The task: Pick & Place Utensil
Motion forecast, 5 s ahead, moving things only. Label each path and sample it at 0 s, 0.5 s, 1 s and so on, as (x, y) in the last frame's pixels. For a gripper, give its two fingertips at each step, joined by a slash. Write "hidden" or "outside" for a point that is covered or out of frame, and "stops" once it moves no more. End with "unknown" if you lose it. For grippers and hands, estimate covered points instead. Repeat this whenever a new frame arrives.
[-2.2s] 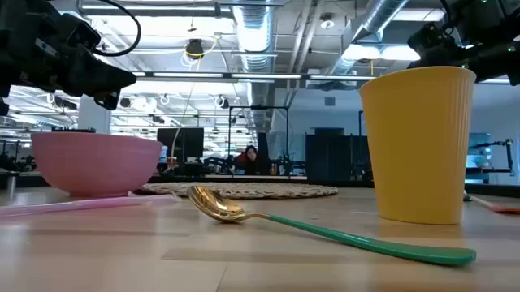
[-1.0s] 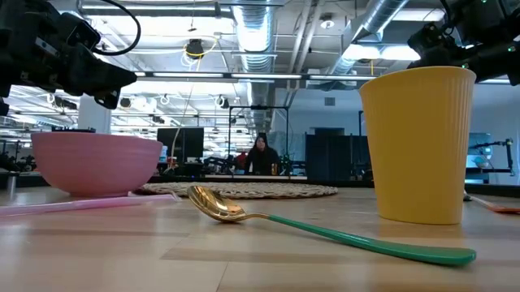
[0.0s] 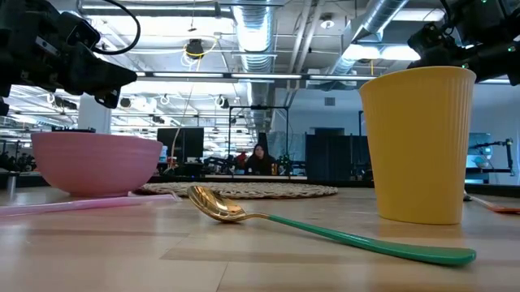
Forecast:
pink bowl: (97, 164) (97, 164) (97, 164) (97, 164) (97, 164) (97, 164) (97, 164) (97, 164) (97, 164) (120, 150) (157, 128)
robot's left gripper: (134, 77)/(133, 77) (134, 77)/(133, 77) (134, 76)/(134, 76) (135, 72)/(134, 71) (143, 72)/(140, 69) (173, 35)/(167, 25) (146, 62)/(137, 52) (91, 110)/(80, 102) (94, 139)/(85, 135) (88, 147)/(87, 146) (121, 117)/(120, 117)
robot's right gripper: (368, 94)/(367, 96) (368, 94)/(367, 96) (368, 94)/(367, 96) (367, 93)/(367, 95) (364, 79)/(365, 82) (363, 56)/(363, 61) (350, 40)/(349, 53) (344, 50)/(346, 62) (345, 40)/(346, 53) stops

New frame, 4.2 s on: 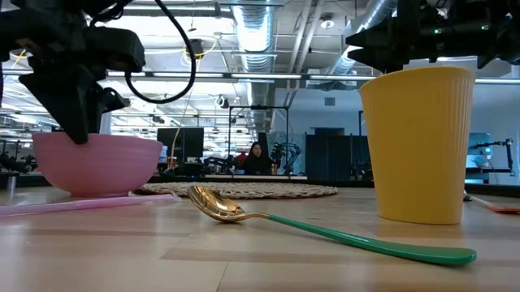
pink bowl: (97, 164) (134, 141) (171, 119) (199, 122) (221, 142) (228, 161) (236, 164) stops
robot's left gripper: (91, 147)/(83, 144) (92, 146)/(91, 145) (144, 90)/(143, 89) (200, 139)/(199, 139) (217, 129)/(216, 129) (221, 146)/(220, 146) (232, 138)/(229, 138) (236, 75)/(233, 73) (218, 39)/(214, 35) (199, 58)/(194, 55) (188, 81)/(182, 79)
robot's right gripper: (345, 40)/(346, 53) (345, 38)/(346, 51) (345, 38)/(346, 51) (345, 35)/(346, 49) (345, 35)/(346, 49) (345, 35)/(346, 48) (345, 35)/(346, 48) (346, 32)/(346, 46) (323, 9)/(320, 25) (289, 16)/(288, 33) (351, 82)/(362, 92)

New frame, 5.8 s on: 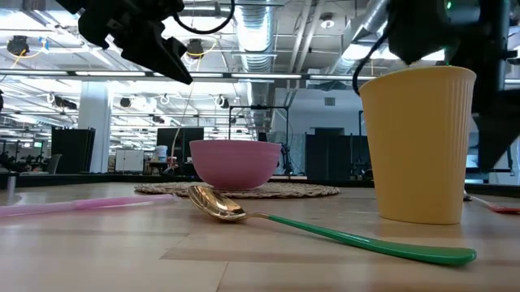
orange-handled utensil: (490, 204) (490, 204) (484, 203) hidden hidden hidden (273, 123) (270, 132) (267, 139) (265, 145) (263, 148)
robot's right gripper: (450, 181)/(481, 179) (459, 214)/(492, 213) (453, 205)/(457, 206) (399, 144)/(399, 144) (302, 65)/(302, 65) (276, 87)/(276, 87) (252, 131)/(253, 132) (248, 141)/(250, 142) (247, 143)/(248, 143) (247, 144)/(247, 145) (243, 158)/(244, 159)

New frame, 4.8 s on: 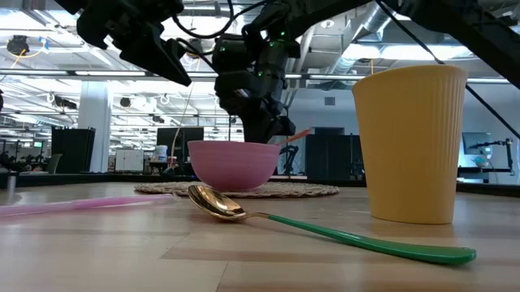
robot's left gripper: (188, 83)/(181, 81) (188, 83)/(182, 81) (188, 83)/(182, 81) (188, 82)/(182, 80) (186, 83)/(180, 81) (171, 86)/(162, 84) (155, 77)/(143, 73) (134, 78)/(120, 69) (176, 63)/(167, 57) (146, 75)/(134, 69) (128, 61)/(115, 54)
robot's right gripper: (247, 159)/(247, 160) (242, 160)/(246, 162) (236, 119)/(241, 124) (237, 76)/(241, 82) (225, 47)/(230, 54) (229, 68)/(236, 76) (228, 75)/(236, 81) (258, 60)/(264, 64) (235, 74)/(242, 76) (274, 79)/(280, 80) (292, 55)/(298, 58)

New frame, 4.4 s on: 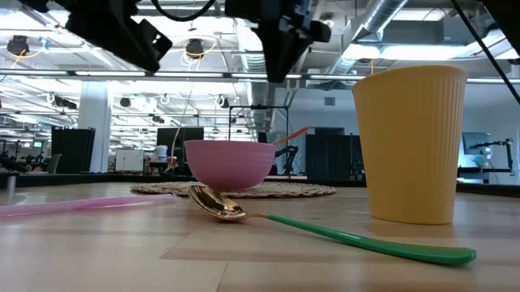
gold spoon with green handle: (329, 228) (329, 228) (329, 228) (329, 228) (329, 228) (329, 228) (329, 228) (329, 228) (324, 222) (290, 179) (251, 125)
robot's left gripper: (154, 70)/(142, 64) (128, 66)/(115, 60) (128, 57)/(115, 50) (128, 57)/(115, 50) (120, 79)/(108, 72) (125, 73)/(113, 66) (127, 72)/(116, 65) (131, 68)/(119, 61) stops
robot's right gripper: (271, 81)/(277, 82) (288, 60)/(294, 63) (301, 32)/(305, 42) (330, 4)/(330, 16) outside (262, 27)/(266, 47) (243, 109)/(256, 139) (268, 206)/(279, 217) (276, 227)/(282, 232) (257, 212)/(257, 212) (222, 111)/(222, 111)

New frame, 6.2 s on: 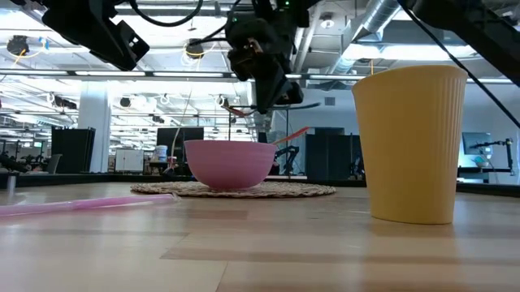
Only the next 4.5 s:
orange-handled utensil: (262, 148) (262, 148) (265, 150) (273, 153) (274, 153) (270, 149) (265, 144) (264, 144) stops
gold spoon with green handle: (271, 108) (257, 114) (250, 124) (252, 139) (253, 141) (253, 137) (253, 134) (253, 133) (250, 144) (245, 148)
robot's left gripper: (132, 67)/(120, 60) (133, 67)/(121, 59) (133, 67)/(121, 59) (132, 67)/(121, 59) (133, 67)/(121, 59) (199, 95)/(196, 95) (202, 143)/(202, 144) (202, 133)/(202, 133) (194, 144)/(194, 144) (194, 143)/(194, 144)
robot's right gripper: (259, 110)/(260, 111) (241, 114)/(241, 115) (248, 132)/(248, 132) (243, 141)/(244, 141) (241, 139)/(241, 140) (240, 139)/(240, 139) (239, 133)/(240, 134) (237, 132)/(238, 133) (238, 142)/(239, 143) (229, 136)/(235, 141)

